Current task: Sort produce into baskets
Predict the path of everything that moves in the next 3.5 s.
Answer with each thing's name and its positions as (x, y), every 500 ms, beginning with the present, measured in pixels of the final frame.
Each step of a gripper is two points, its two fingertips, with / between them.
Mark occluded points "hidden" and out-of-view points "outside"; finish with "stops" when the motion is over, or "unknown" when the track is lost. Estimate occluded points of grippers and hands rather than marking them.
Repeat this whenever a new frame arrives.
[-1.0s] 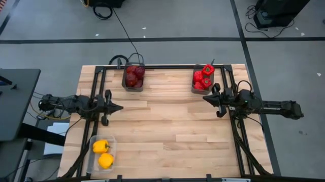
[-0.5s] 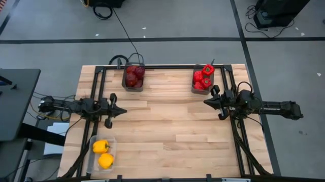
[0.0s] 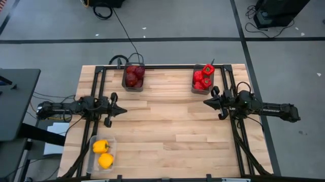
robot's right gripper: (204, 101)/(204, 101) (203, 108)/(203, 108) stops

